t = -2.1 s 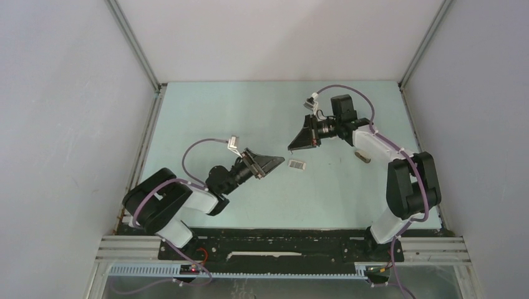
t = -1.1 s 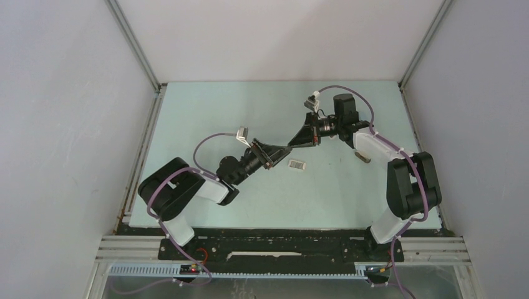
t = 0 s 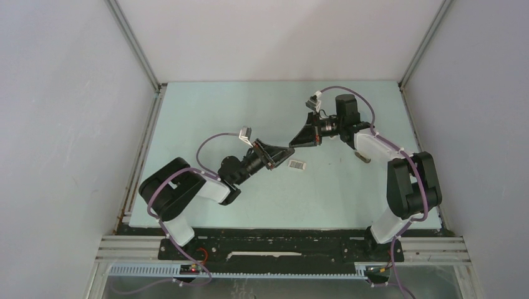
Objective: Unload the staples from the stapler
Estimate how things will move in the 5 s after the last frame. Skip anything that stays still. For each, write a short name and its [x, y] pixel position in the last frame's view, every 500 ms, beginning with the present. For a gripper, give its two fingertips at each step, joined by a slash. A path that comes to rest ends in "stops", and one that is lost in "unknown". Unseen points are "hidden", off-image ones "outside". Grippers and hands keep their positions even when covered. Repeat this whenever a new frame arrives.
robot's left gripper: [293, 150]/[294, 148] [293, 150]/[294, 149] [294, 150]/[294, 149] [293, 153]/[294, 153] [288, 166]/[289, 166] [278, 176]/[280, 177] [265, 190]/[267, 190] [263, 188]/[268, 190] [261, 182]/[273, 187] [251, 176]/[272, 181] [252, 176]/[272, 178]
robot's right gripper: [290, 144]/[290, 144] [290, 144]/[290, 144] [290, 144]/[291, 145] [295, 139]/[296, 142] [306, 133]/[308, 135] [307, 136]/[310, 138] [307, 137]/[310, 138] [308, 136]/[311, 138] [308, 137]/[311, 138] [308, 138]/[310, 139] [309, 141]/[310, 141]

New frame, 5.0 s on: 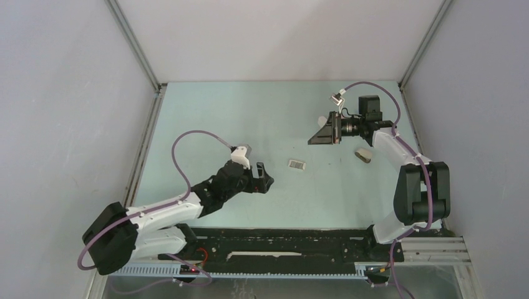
robot's left gripper: [253, 177]/[272, 179] [256, 183]/[275, 186] [261, 180]/[280, 185] [261, 184]/[272, 187] [266, 184]/[271, 185] [265, 186]/[270, 187] [267, 186]/[269, 186] [272, 179]/[274, 180] [282, 169]/[284, 170] [289, 167]/[290, 167] [299, 160]/[301, 160]
robot's right gripper: [309, 141]/[310, 141] [309, 142]/[311, 141] [309, 142]/[311, 141] [310, 141]/[311, 141] [310, 141]/[312, 140] [311, 141]/[312, 140] [311, 141]/[313, 140] [311, 141]/[313, 140] [312, 140]/[313, 140] [314, 139]/[316, 138] [318, 136]/[320, 136]

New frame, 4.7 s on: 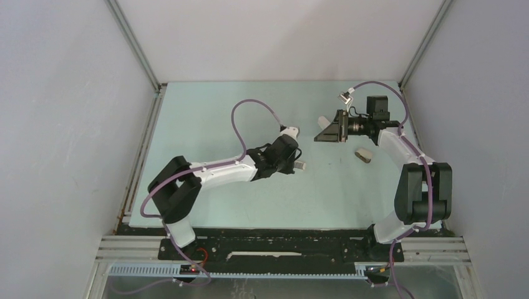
robot's left gripper: [292, 165]/[293, 165] [301, 159]/[303, 159] [301, 162]/[302, 163] [299, 165]/[301, 165] [300, 162]/[302, 162] [299, 164]/[300, 165] [298, 164]/[301, 165] [298, 163]/[302, 164] [289, 151]/[296, 153] [237, 162]/[259, 167] [223, 168]/[241, 167]
robot's right gripper: [315, 138]/[317, 138] [320, 136]/[322, 136] [320, 136]/[322, 136] [320, 136]/[322, 136] [320, 136]/[322, 136] [320, 136]/[322, 136] [320, 136]/[322, 136] [320, 136]/[322, 136] [320, 137]/[322, 137] [316, 144]/[319, 139] [320, 151]/[323, 142]

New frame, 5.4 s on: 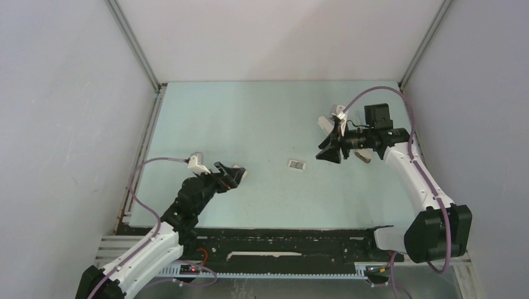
robot's left gripper: [228, 173]/[243, 168] [230, 181]/[240, 170] [233, 183]/[240, 171] [236, 176]/[240, 167] [238, 175]/[241, 170] [239, 173]/[240, 171] [239, 172]/[239, 172] [227, 167]/[237, 159] [221, 169]/[236, 163] [197, 159]/[217, 157] [185, 165]/[209, 164]
robot's right gripper: [316, 157]/[318, 147] [312, 160]/[314, 150] [310, 162]/[312, 152] [310, 162]/[312, 152] [310, 162]/[312, 152] [310, 162]/[312, 152] [311, 161]/[313, 152] [310, 162]/[312, 152] [294, 176]/[295, 161] [264, 176]/[267, 162] [246, 171]/[252, 158]

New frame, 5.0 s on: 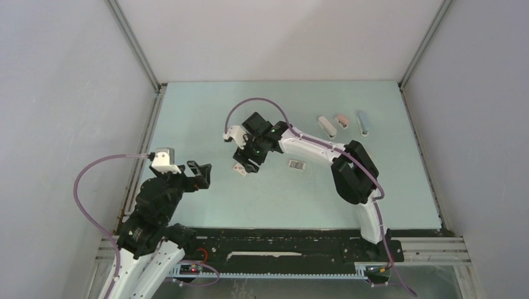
robot's left gripper: [185, 165]/[209, 164] [175, 166]/[200, 163] [173, 166]/[198, 163] [174, 166]/[198, 163] [174, 166]/[198, 163] [174, 166]/[199, 163] [180, 165]/[204, 163] [214, 170]/[231, 165] [213, 171]/[227, 163] [218, 169]/[229, 161] [219, 173]/[230, 165]
robot's right gripper: [247, 171]/[253, 158] [238, 175]/[245, 162] [240, 178]/[246, 166] [240, 178]/[243, 169] [241, 175]/[242, 168] [242, 174]/[245, 161] [257, 173]/[262, 156] [294, 160]/[301, 141] [299, 162]/[303, 145] stops

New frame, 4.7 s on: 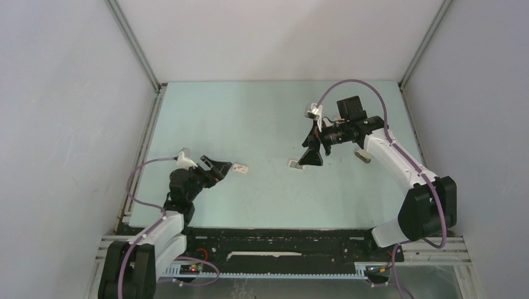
small white staple box: [241, 168] [241, 168] [241, 168] [241, 168] [248, 170] [253, 173] [258, 177] [258, 177] [259, 178] [265, 178] [266, 178]
robot's left gripper: [218, 170]/[230, 163] [223, 177]/[232, 170] [231, 168]/[235, 164] [235, 167]/[236, 167] [241, 168]/[242, 168] [257, 175]/[257, 175] [254, 182]/[257, 181] [244, 179]/[247, 178] [245, 175]/[245, 175] [266, 184]/[266, 184] [240, 174]/[242, 174]
robot's right gripper: [299, 162]/[302, 146] [298, 163]/[302, 147] [298, 163]/[302, 147] [298, 164]/[301, 148] [297, 165]/[300, 149] [298, 168]/[301, 152] [302, 176]/[305, 157] [292, 180]/[295, 163] [282, 172]/[282, 171] [283, 171]/[287, 167] [266, 185]/[274, 170]

